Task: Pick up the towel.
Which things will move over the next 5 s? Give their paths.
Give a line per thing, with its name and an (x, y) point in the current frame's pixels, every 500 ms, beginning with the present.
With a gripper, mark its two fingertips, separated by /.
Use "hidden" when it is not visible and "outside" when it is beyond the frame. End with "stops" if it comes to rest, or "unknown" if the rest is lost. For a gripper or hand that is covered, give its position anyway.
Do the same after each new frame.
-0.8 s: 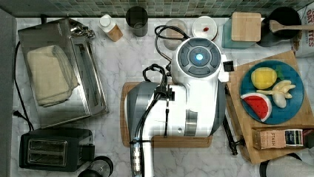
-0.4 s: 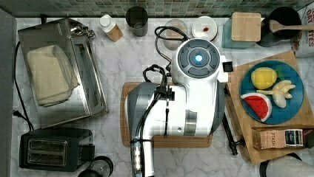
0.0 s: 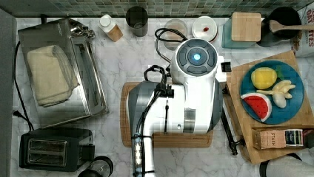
robot gripper: (186, 62)/(188, 86) (179, 55)/(182, 78) (173, 47)/(176, 70) (149, 50)/(159, 62) (113, 60)/(134, 54) (96, 67)/(117, 60) (77, 71)/(99, 68) (57, 71)/(79, 79) (49, 68)/(67, 82) (51, 66)/(59, 73) (74, 62)/(79, 66)

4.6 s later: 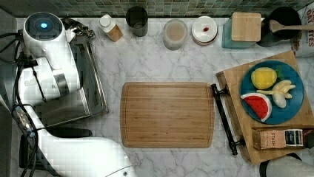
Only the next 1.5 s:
robot gripper: (52, 66)/(57, 70) (80, 61)/(85, 65) (107, 56)/(112, 61) (135, 52)/(140, 56)

